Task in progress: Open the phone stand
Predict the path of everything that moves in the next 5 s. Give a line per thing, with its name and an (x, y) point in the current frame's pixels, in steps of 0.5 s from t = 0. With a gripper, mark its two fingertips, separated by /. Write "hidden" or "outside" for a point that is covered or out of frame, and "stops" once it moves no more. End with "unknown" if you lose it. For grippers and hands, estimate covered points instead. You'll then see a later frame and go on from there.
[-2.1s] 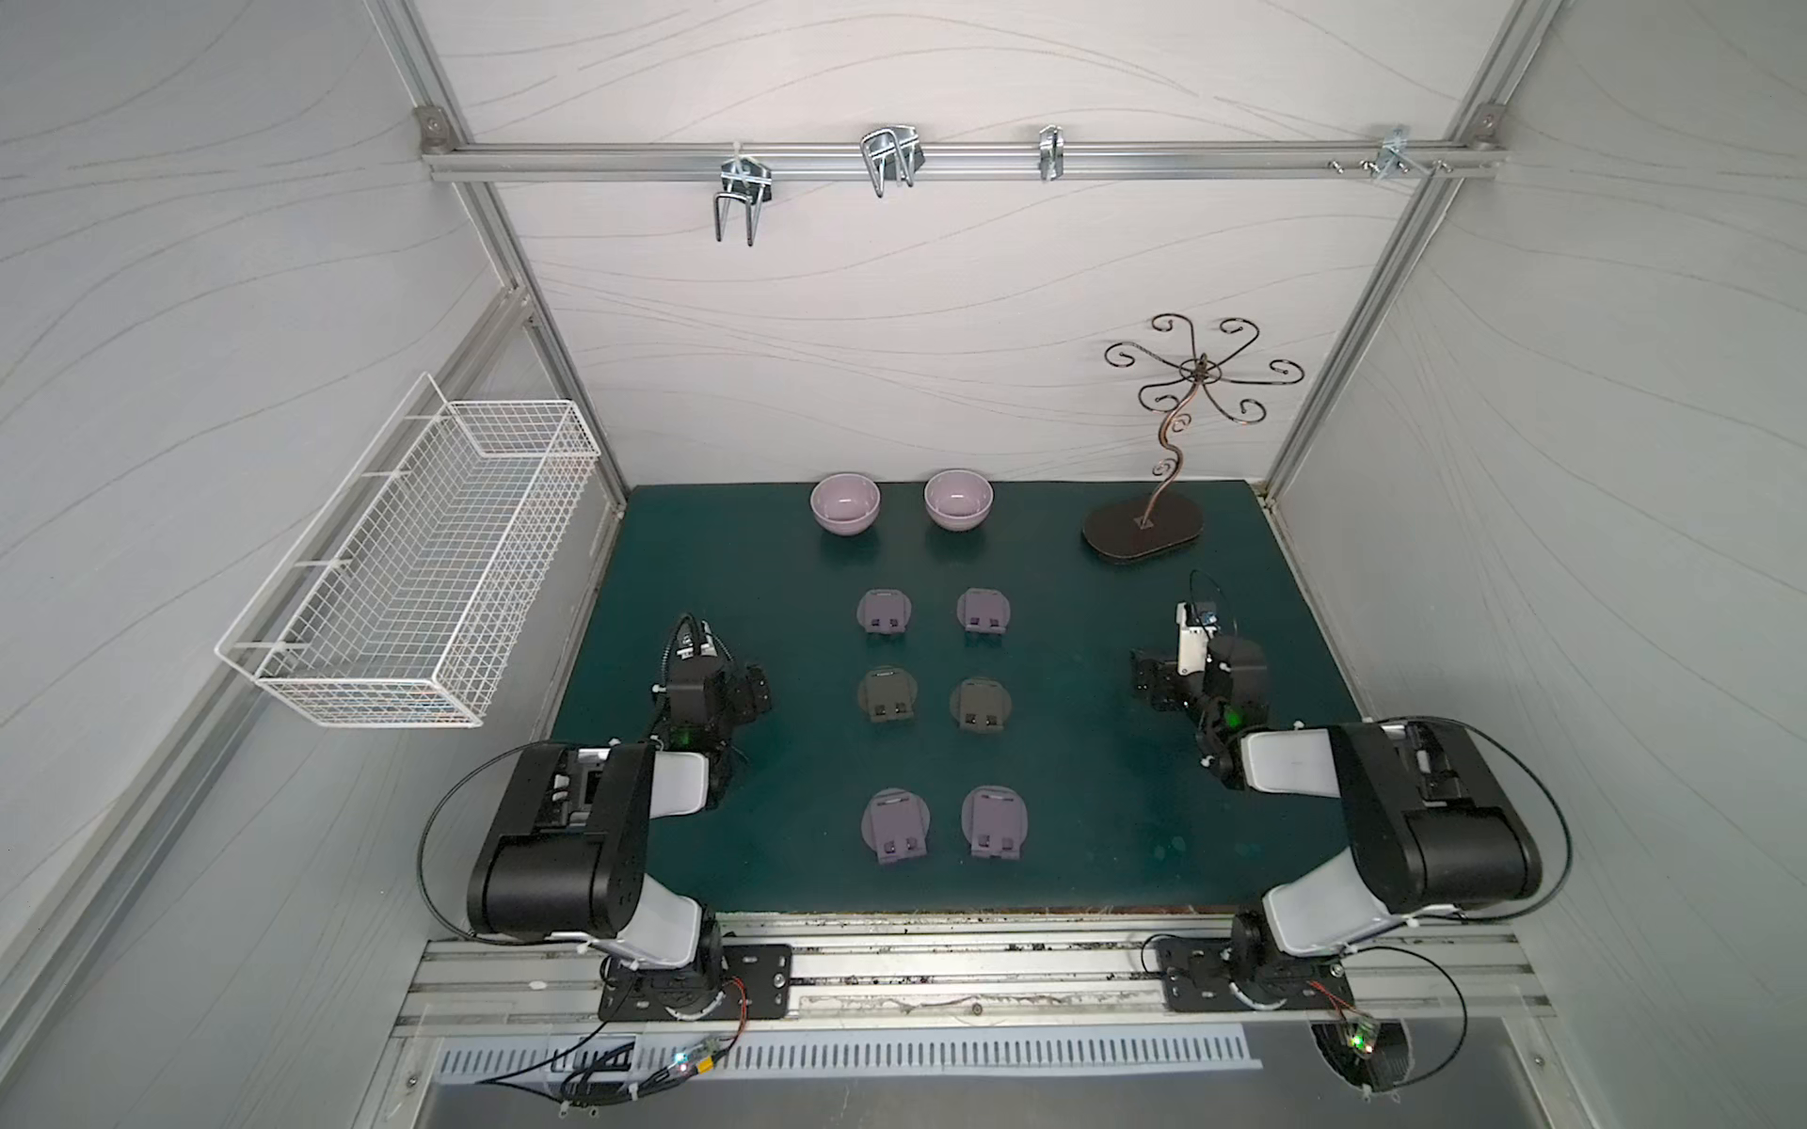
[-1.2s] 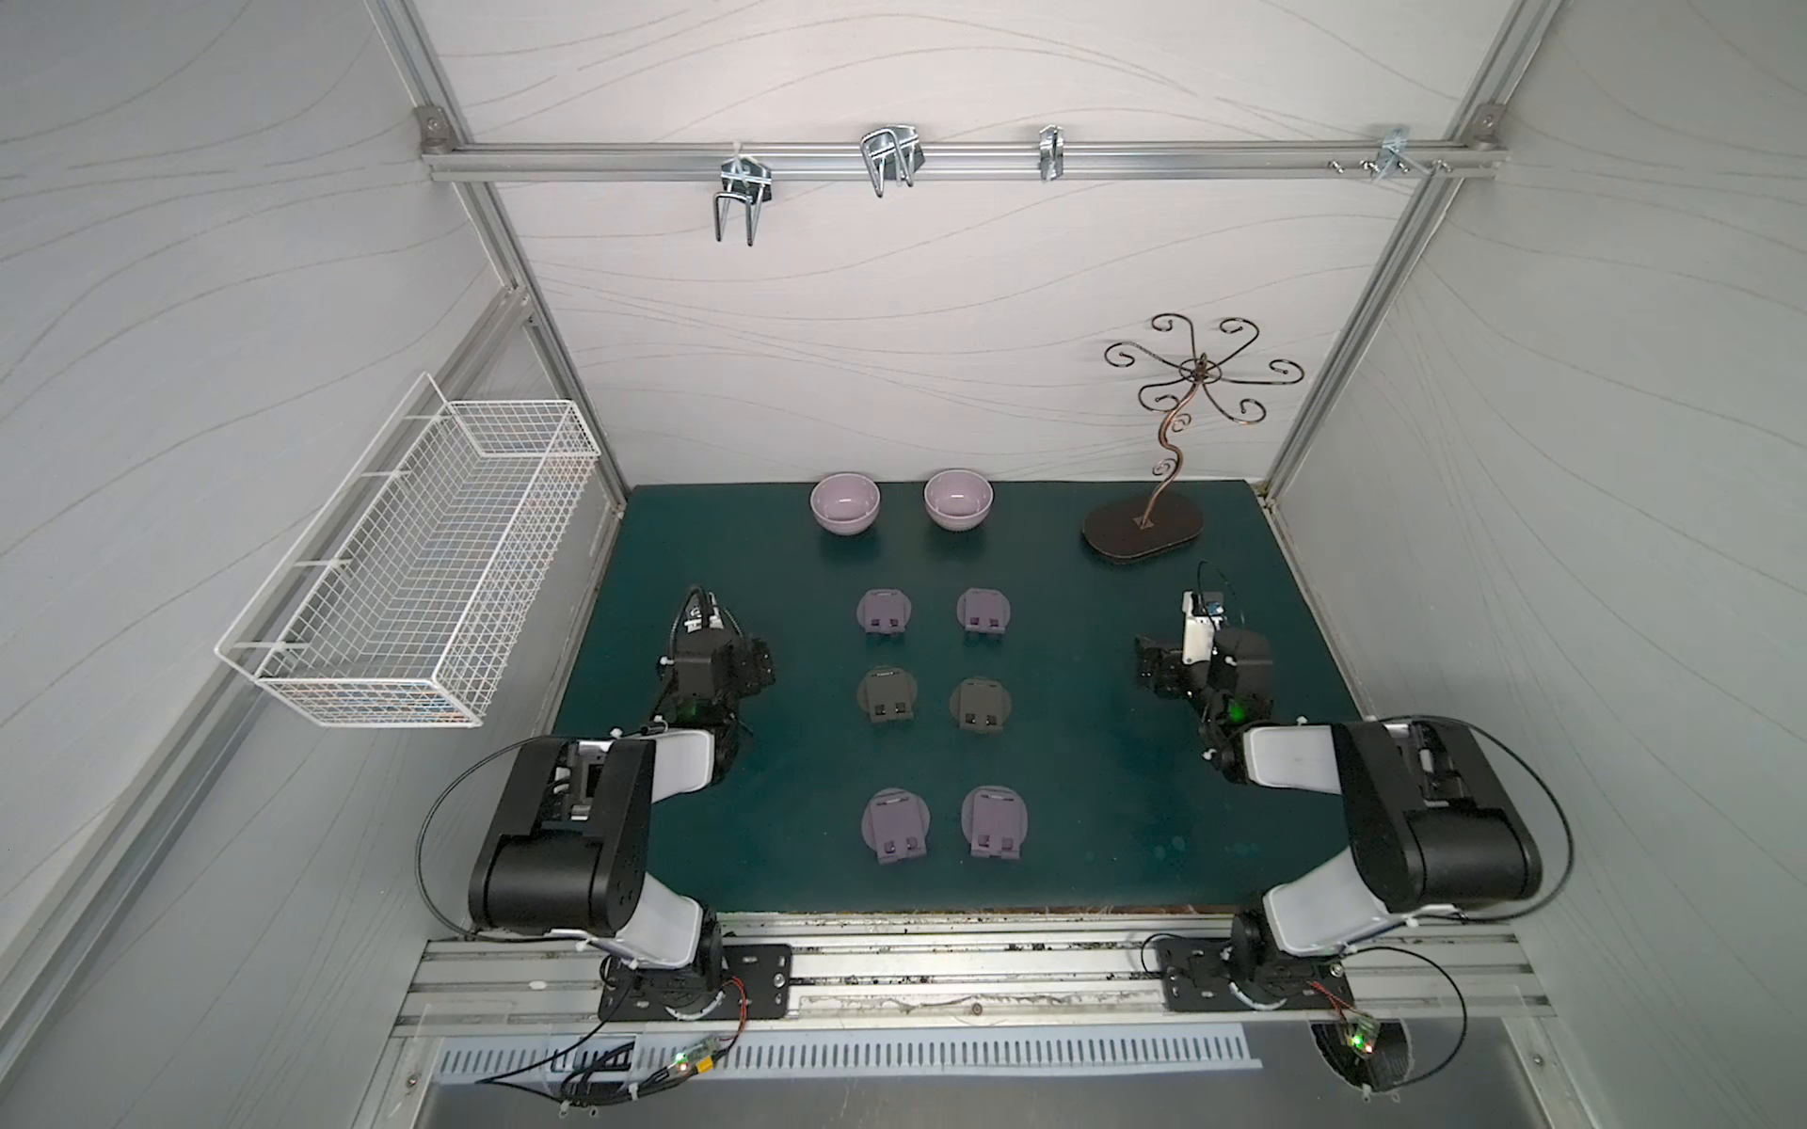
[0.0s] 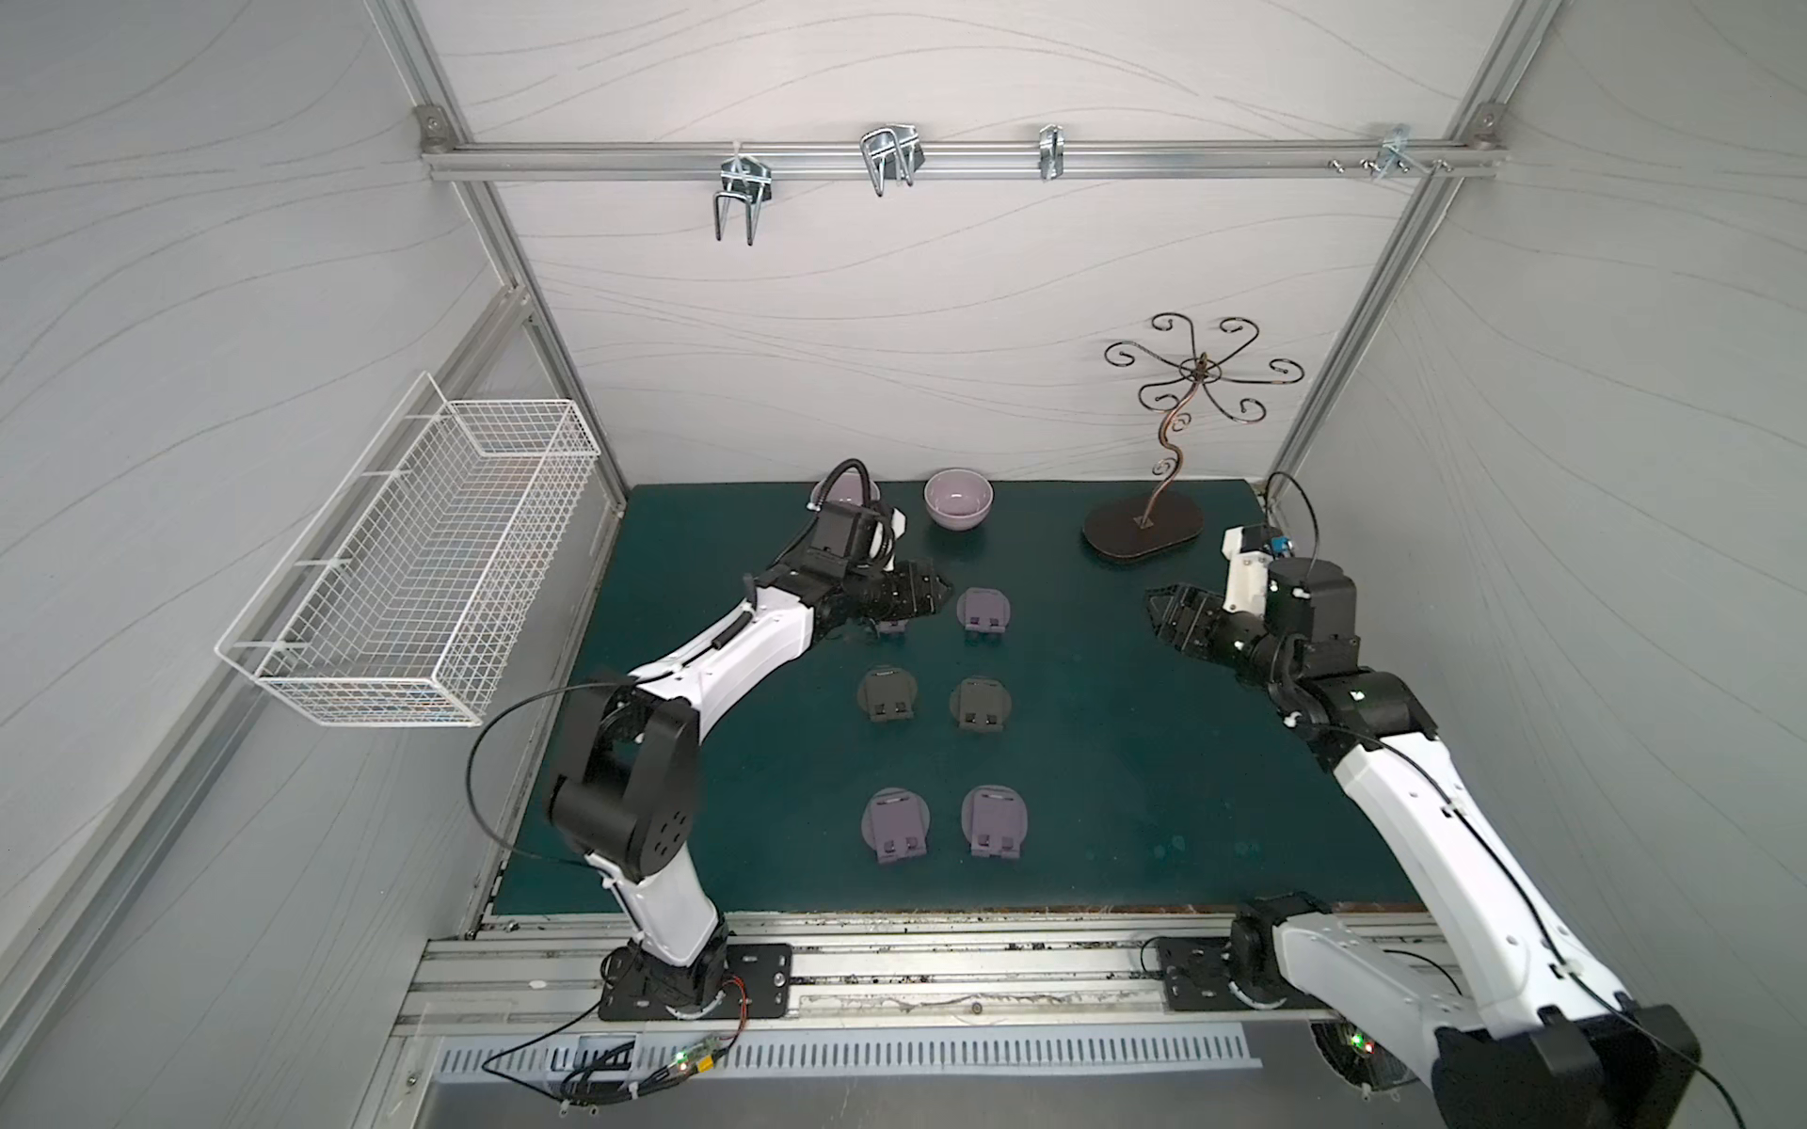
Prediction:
purple folding phone stand: (982, 610) (982, 610) (982, 610) (982, 610) (983, 611) (989, 611) (1001, 605) (1001, 618) (998, 617) (1003, 613) (1013, 635)
left gripper: (952, 584)/(946, 601) (991, 598)/(985, 610) (989, 592)/(983, 605) (987, 586)/(981, 600) (988, 583)/(982, 596) (997, 590)/(989, 600) (1006, 591)/(998, 599) (1002, 605)/(996, 614) (994, 605)/(988, 614) (995, 604)/(989, 612) (1004, 624)/(999, 633)
right gripper: (1149, 598)/(1149, 621) (1115, 652)/(1118, 675) (1103, 656)/(1107, 678) (1091, 660)/(1096, 681) (1079, 664)/(1085, 683) (1074, 666)/(1080, 685) (1073, 666)/(1079, 686) (1080, 666)/(1084, 686) (1076, 658)/(1080, 675) (1060, 650)/(1067, 665) (1043, 654)/(1053, 668)

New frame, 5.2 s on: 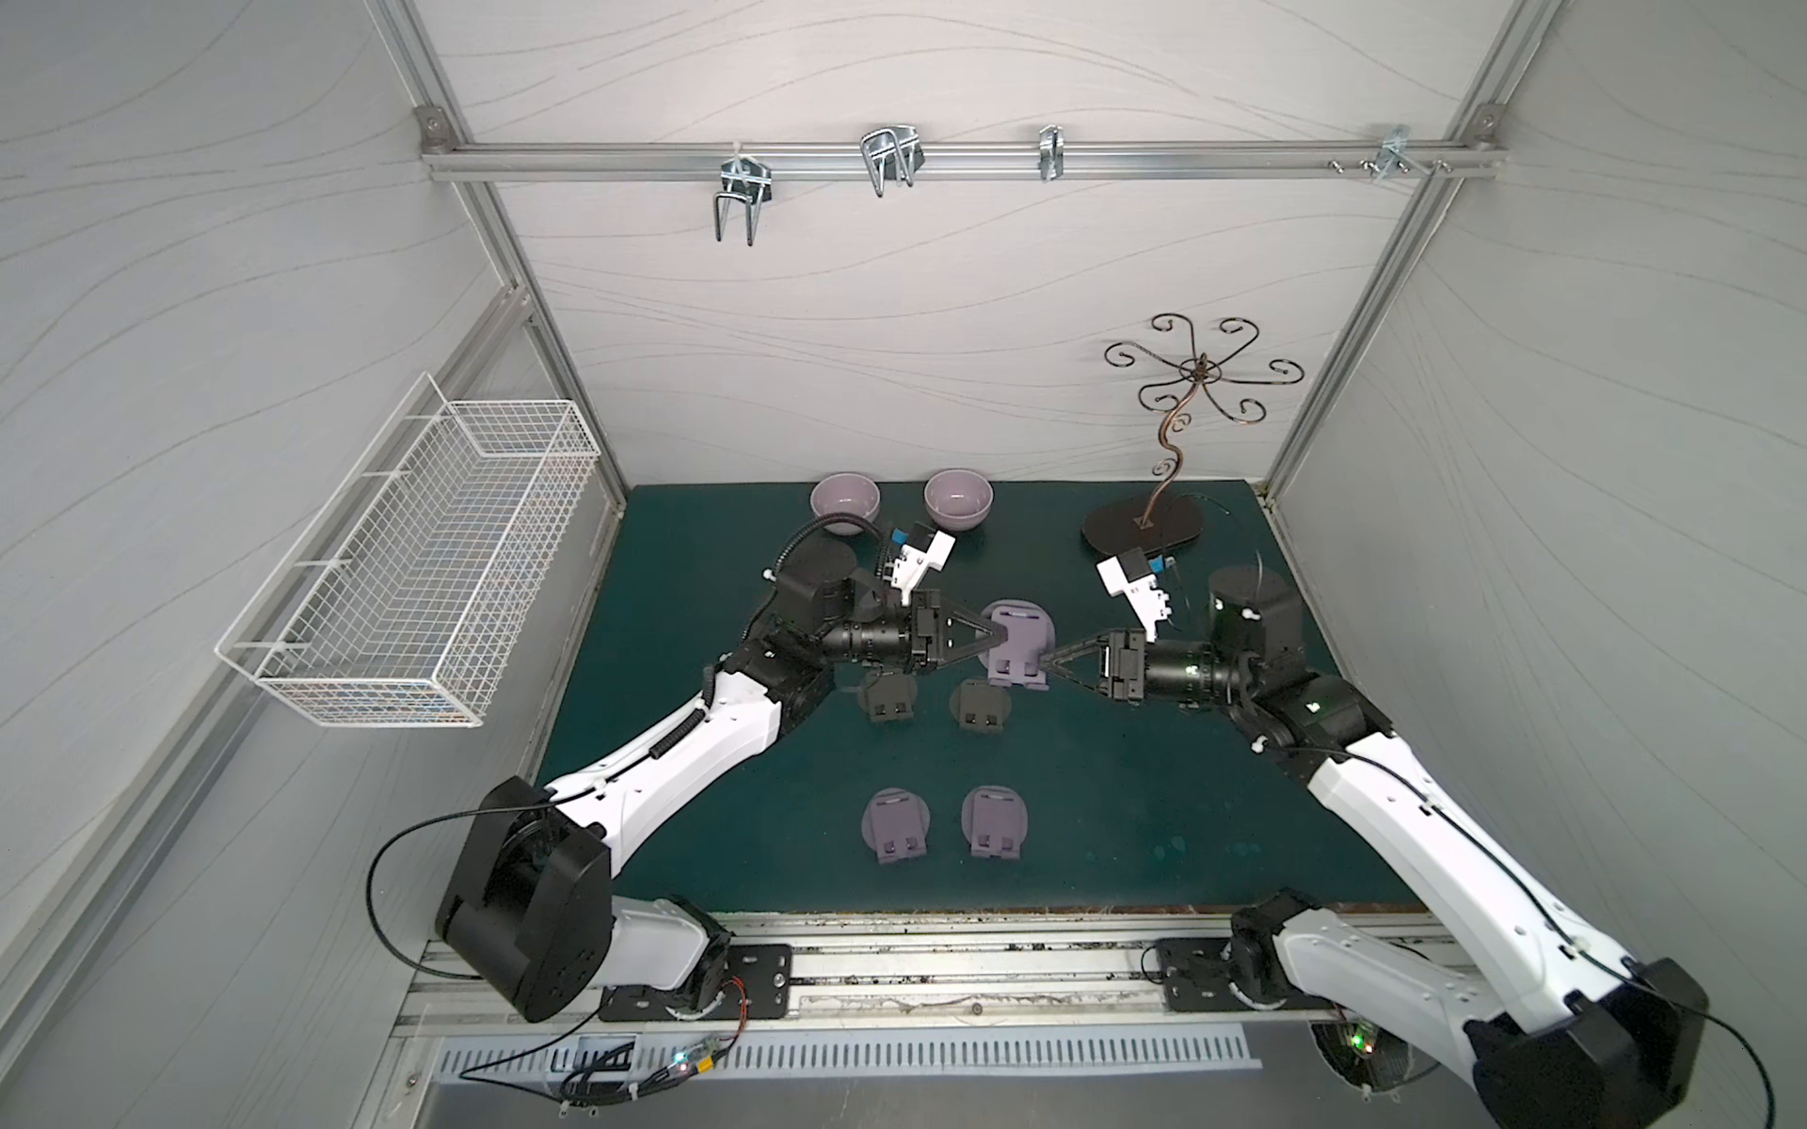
right gripper: (1036, 655)/(1048, 669) (1084, 629)/(1090, 644) (1039, 660)/(1048, 675) (1040, 659)/(1047, 676) (1041, 657)/(1046, 676) (1042, 655)/(1045, 677) (1039, 662)/(1040, 683) (1036, 669)/(1035, 689) (1037, 673)/(1034, 692) (1052, 666)/(1052, 677) (1060, 680)/(1059, 690)

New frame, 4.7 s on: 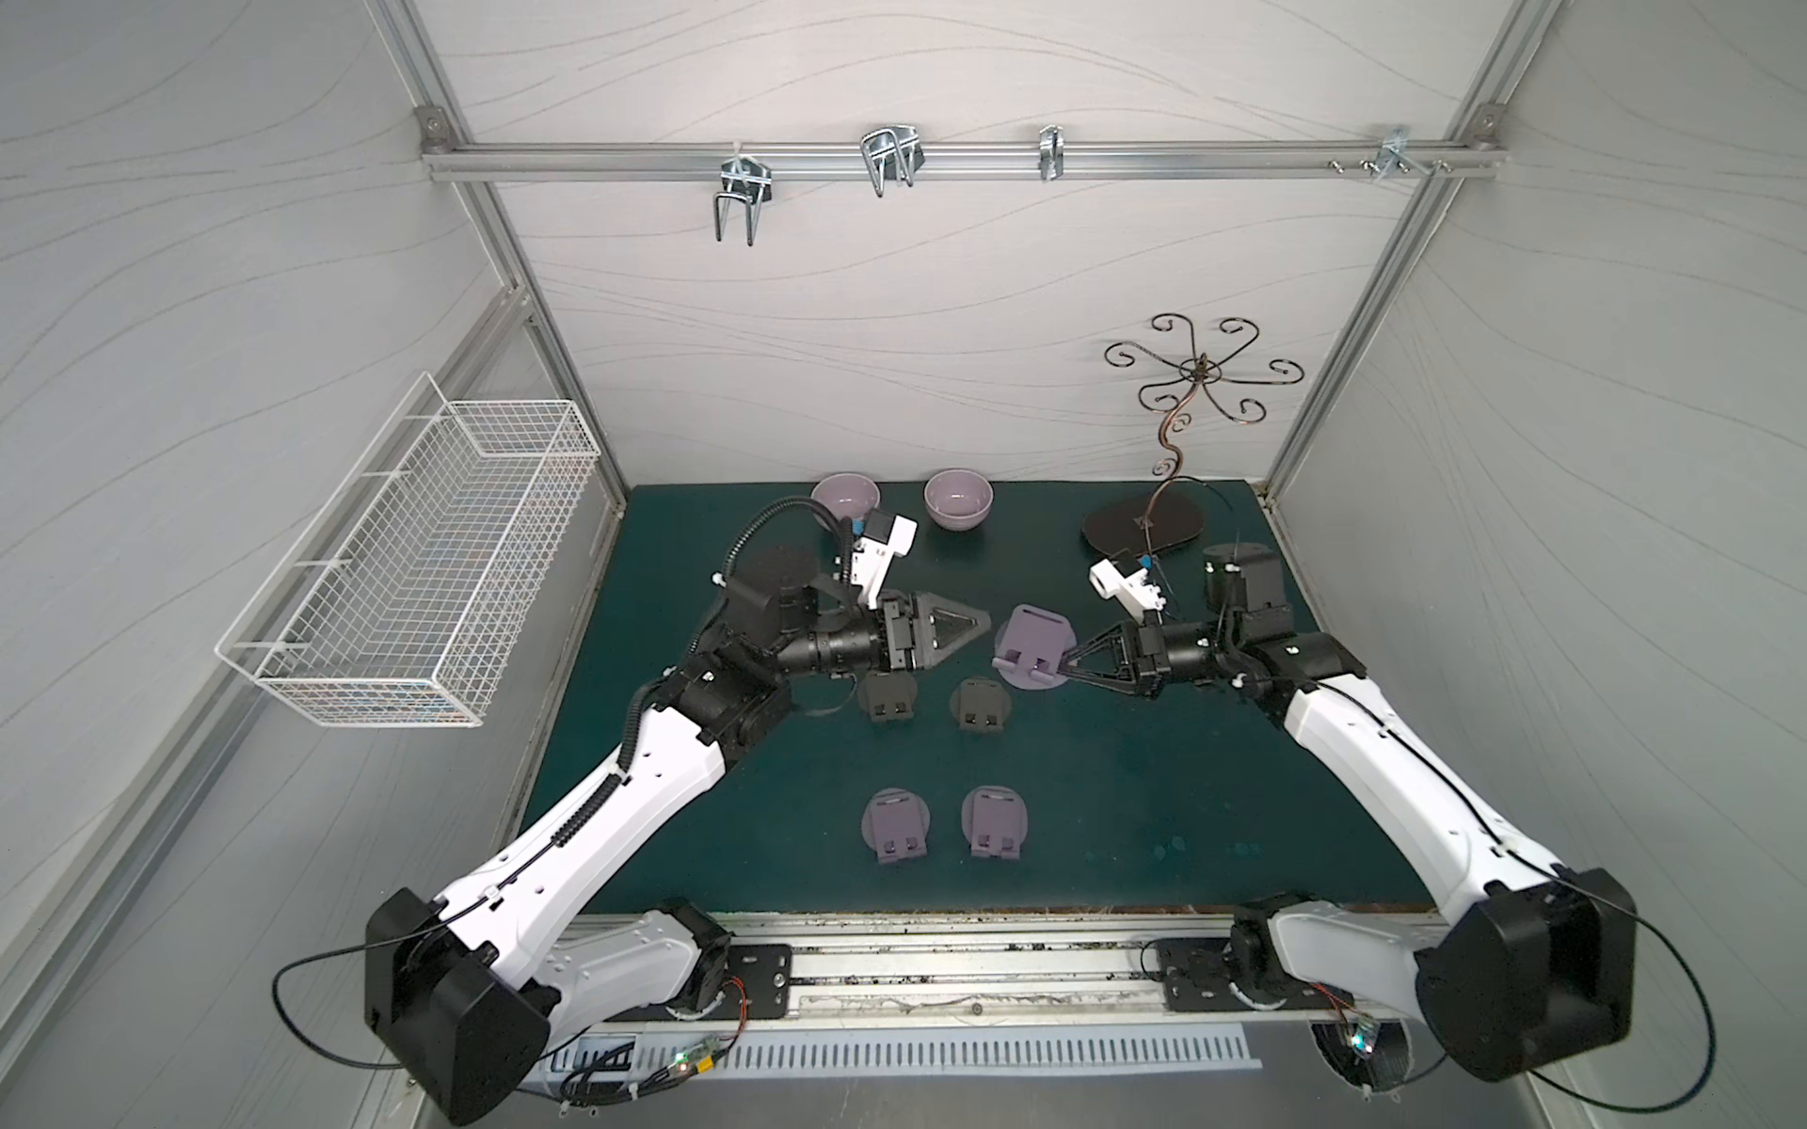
purple folding phone stand: (1033, 646) (1028, 680) (1025, 683) (1021, 689) (1015, 687) (1008, 675) (1001, 665) (1009, 654) (1016, 629) (1018, 637) (1020, 646)
left gripper: (991, 618)/(985, 627) (1019, 593)/(1014, 601) (1039, 632)/(1031, 641) (1038, 649)/(1030, 657) (1032, 661)/(1023, 667) (1019, 644)/(1008, 652) (990, 636)/(984, 644) (1000, 619)/(995, 628) (1008, 587)/(1002, 596) (1022, 583)/(1016, 592) (1036, 579)/(1031, 587)
right gripper: (1059, 663)/(1059, 672) (1062, 692)/(1059, 703) (1056, 694)/(1056, 706) (1050, 698)/(1050, 708) (1046, 698)/(1046, 707) (1036, 686)/(1036, 694) (1032, 674)/(1032, 683) (1042, 670)/(1039, 681) (1039, 658)/(1042, 666) (1042, 665)/(1044, 673) (1045, 672)/(1046, 680)

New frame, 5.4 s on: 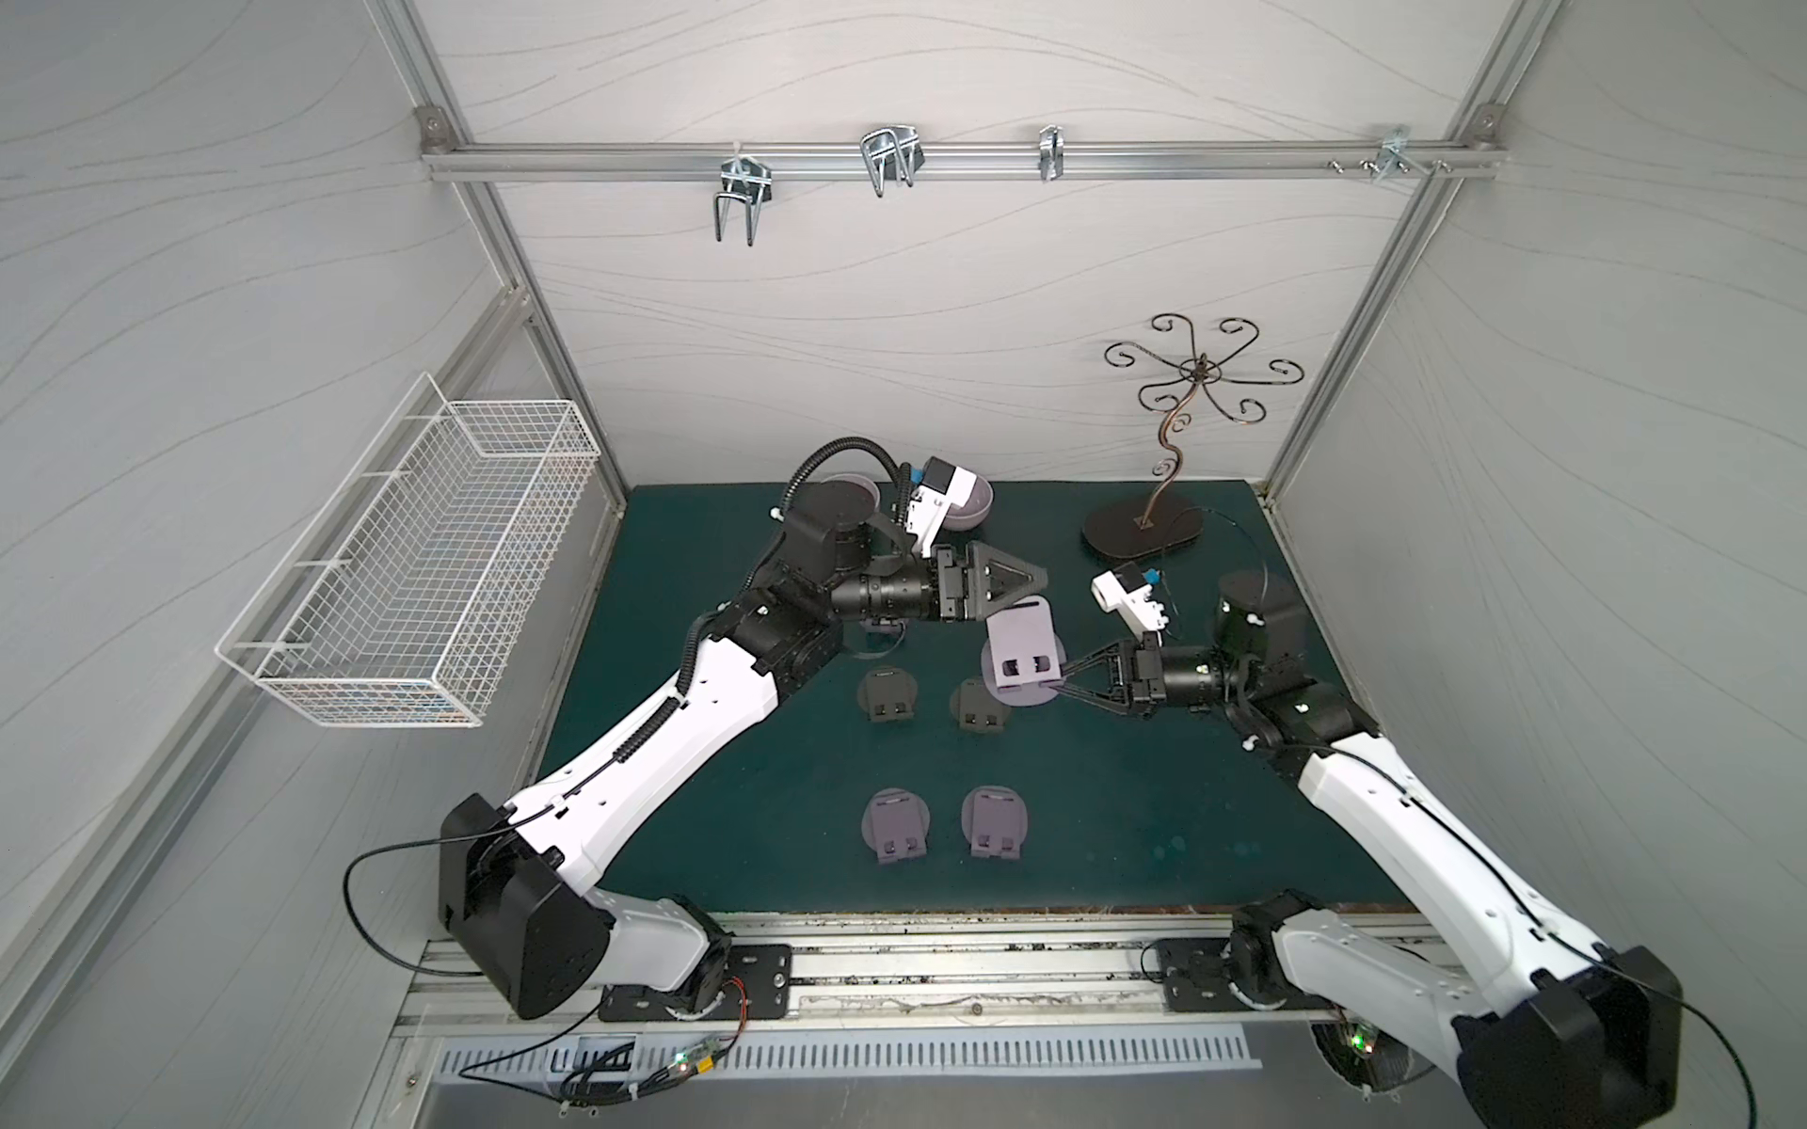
purple folding phone stand: (1022, 652) (1020, 641) (1015, 642) (1014, 623) (1012, 613) (1009, 619) (1008, 632) (1011, 641) (1022, 618) (1029, 597) (997, 590)
left gripper: (1048, 576)/(1042, 584) (1043, 598)/(1035, 604) (1044, 612)/(1035, 618) (1047, 591)/(1038, 598) (1042, 576)/(1034, 584) (1037, 578)/(1027, 586) (1035, 589)/(1023, 598) (1036, 598)/(1025, 607) (1045, 581)/(1033, 590) (1052, 565)/(1041, 573) (1017, 559)/(1008, 568)
right gripper: (1048, 677)/(1048, 686) (1043, 664)/(1045, 673) (1034, 669)/(1038, 677) (1028, 657)/(1034, 668) (1026, 656)/(1032, 667) (1023, 662)/(1029, 674) (1022, 673)/(1028, 685) (1022, 680)/(1028, 694) (1065, 660)/(1073, 683) (1100, 663)/(1106, 690) (1107, 661)/(1110, 689)

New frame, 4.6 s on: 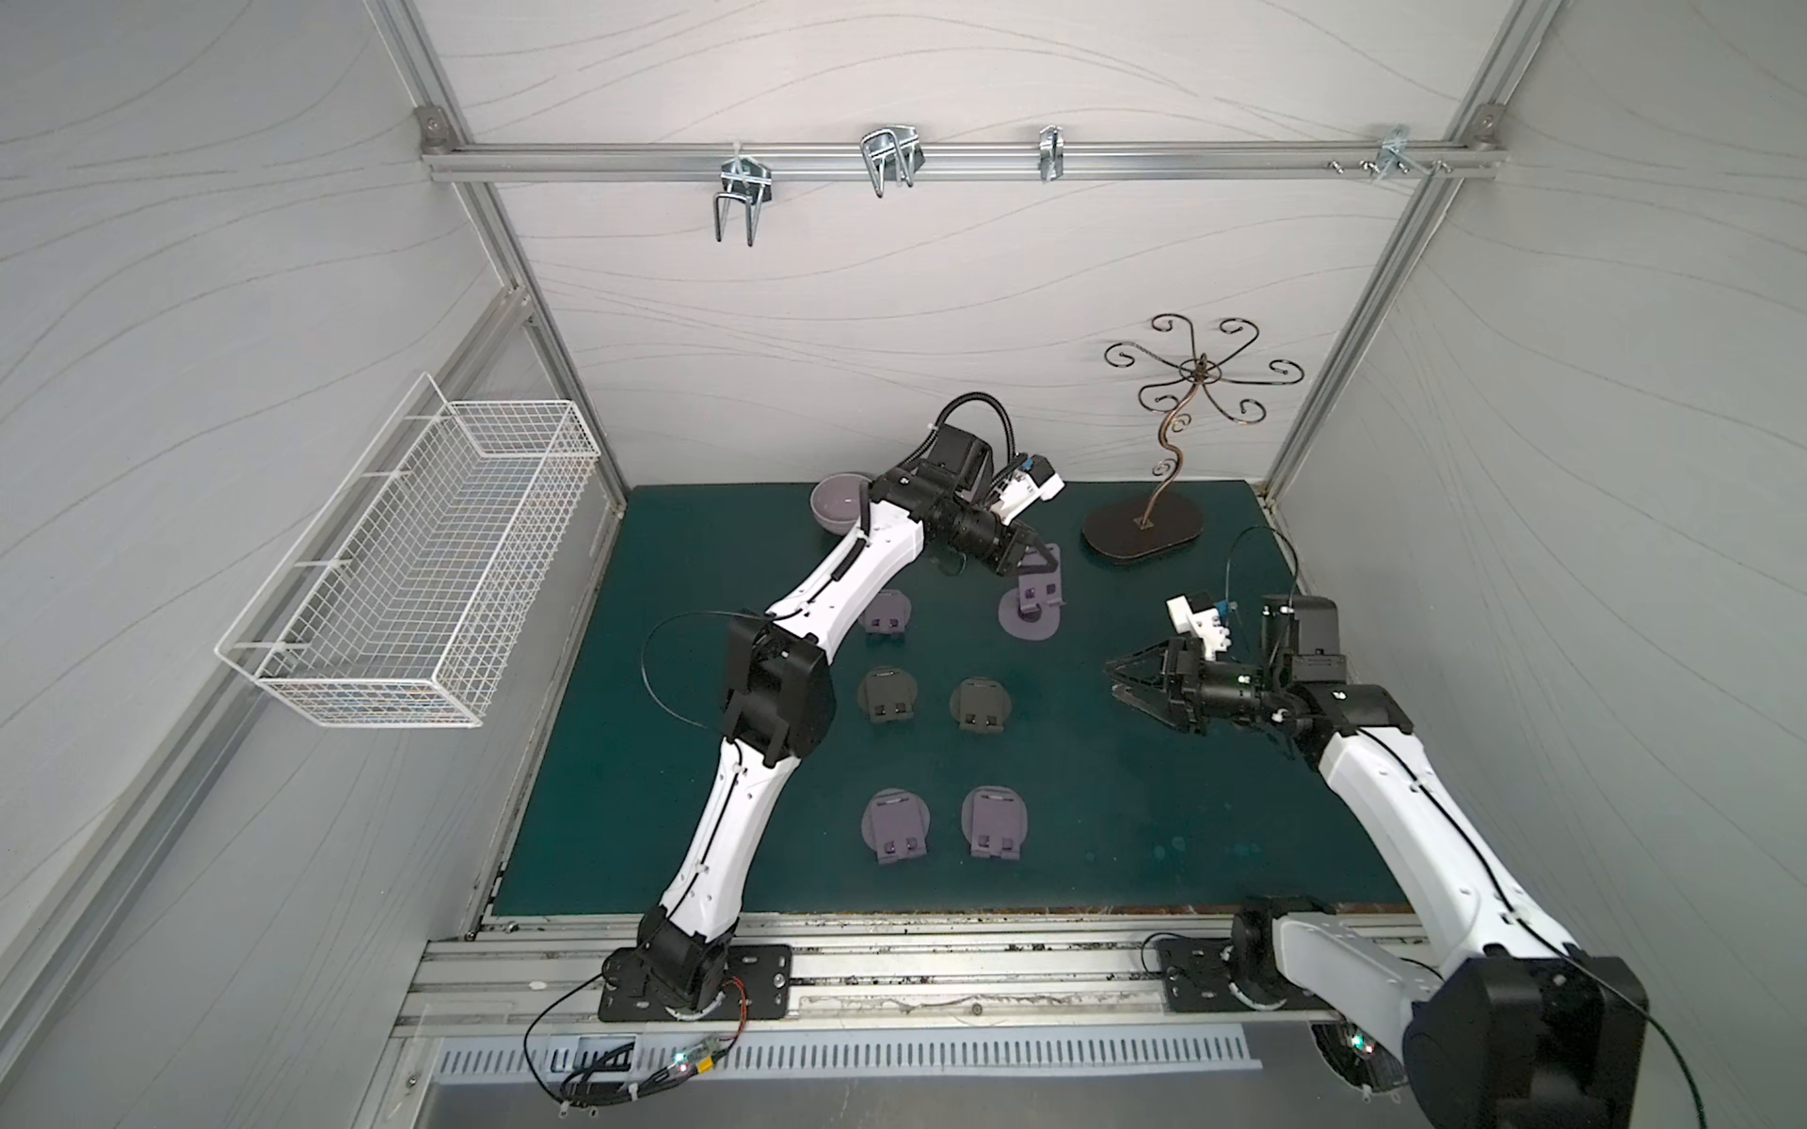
purple folding phone stand: (1031, 593) (988, 590) stops
left gripper: (1053, 562)/(1042, 570) (1008, 559)/(999, 567) (1002, 550)/(991, 562) (1009, 553)/(997, 574) (984, 559)/(973, 576) (940, 583)/(930, 600) (895, 607)/(887, 624) (874, 602)/(868, 618) (883, 593)/(875, 610) (890, 590)/(880, 607) (898, 590)/(887, 604)
right gripper: (1107, 663)/(1112, 692) (1107, 660)/(1110, 689) (1107, 663)/(1107, 692) (1106, 659)/(1108, 685) (1102, 656)/(1108, 682) (1099, 658)/(1106, 681) (1095, 660)/(1104, 680) (1066, 674)/(1072, 691) (1056, 679)/(1062, 698) (1047, 680)/(1055, 700) (1042, 681)/(1050, 700)

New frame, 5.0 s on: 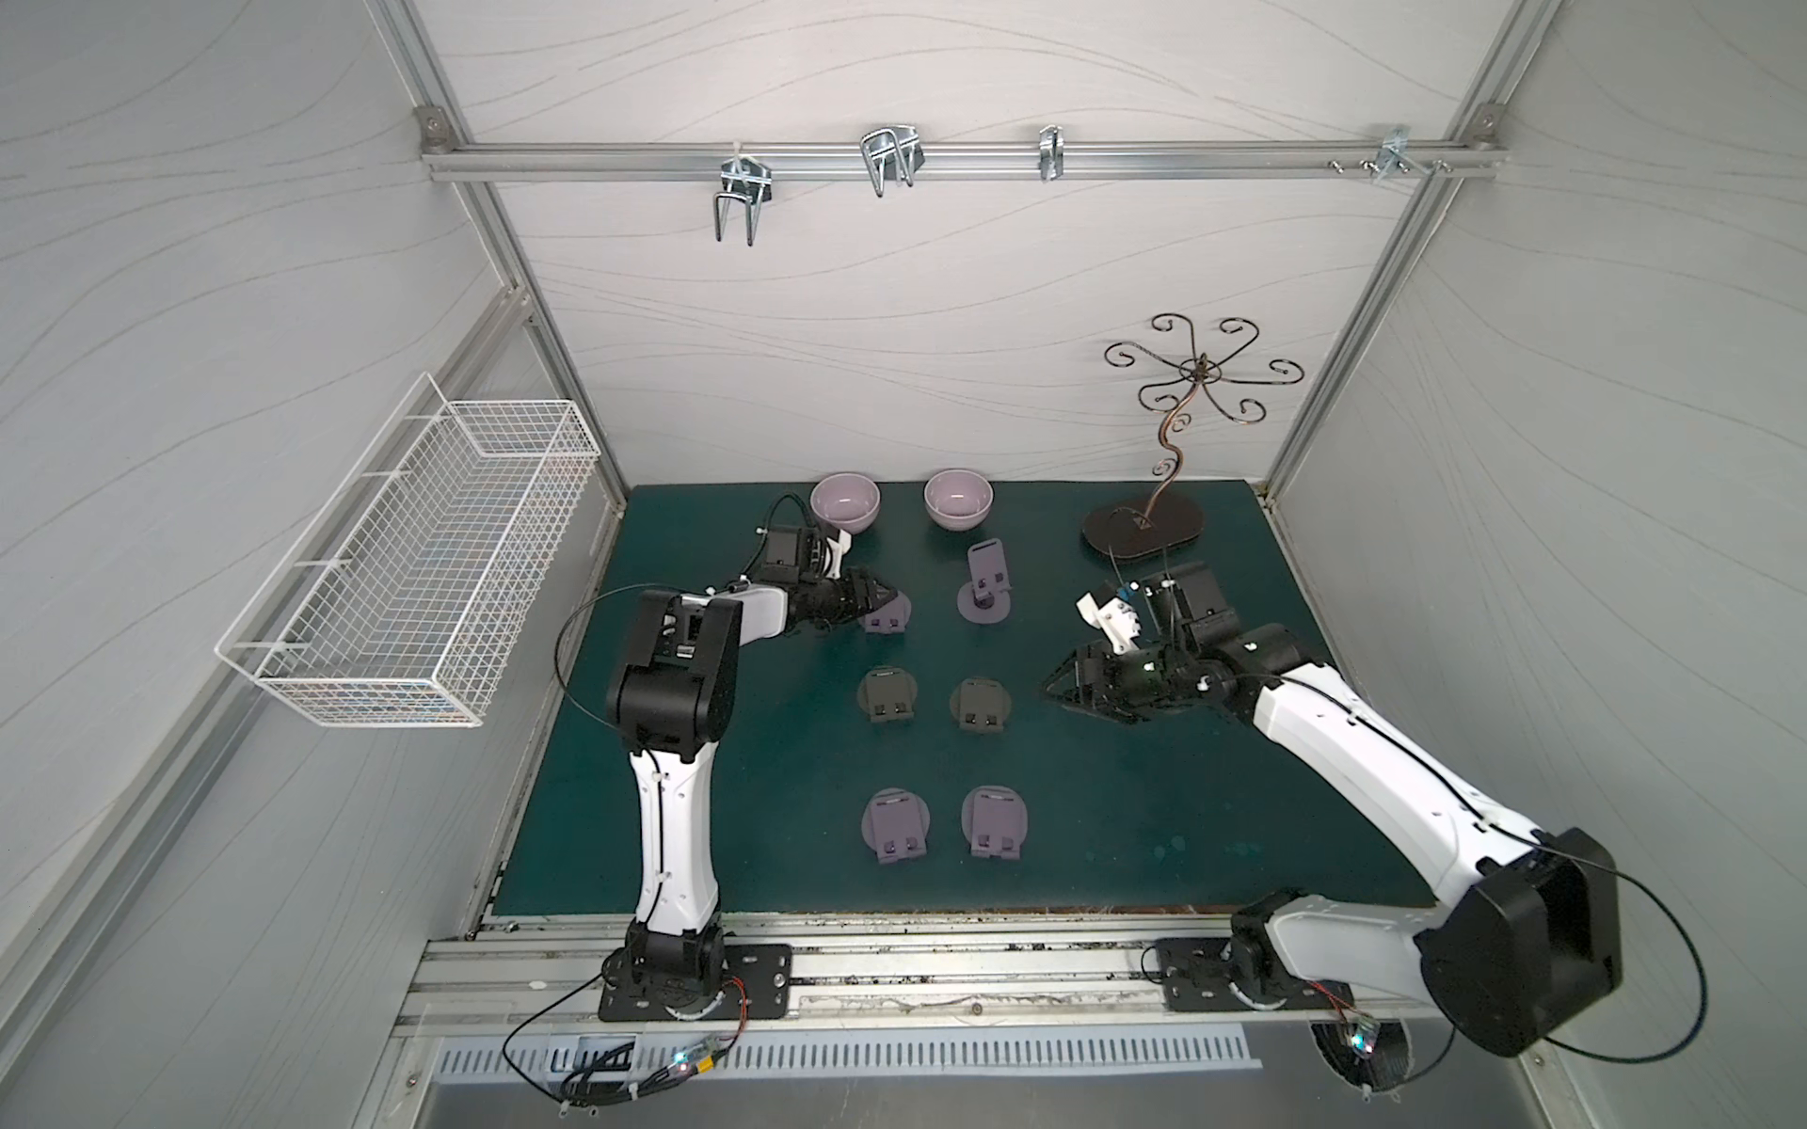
purple folding phone stand: (884, 610) (893, 611) (901, 620) (906, 636) (924, 630) (929, 656) (934, 671) (942, 680) (943, 680) (950, 694) (968, 714)
left gripper: (898, 590)/(887, 604) (897, 591)/(888, 601) (897, 599)/(888, 607) (903, 613)/(895, 622) (918, 602)/(909, 613) (918, 628)/(912, 639) (923, 643)/(917, 654) (931, 651)/(926, 663) (934, 646)/(925, 660) (937, 661)/(929, 674) (952, 686)/(946, 694)
right gripper: (1042, 680)/(1050, 700) (1038, 683)/(1045, 703) (1038, 682)/(1047, 702) (1041, 680)/(1050, 699) (1016, 679)/(1025, 693) (990, 691)/(1001, 707) (967, 702)/(978, 719) (963, 698)/(966, 720) (963, 697)/(960, 722) (974, 706)/(971, 726) (1002, 714)/(999, 728)

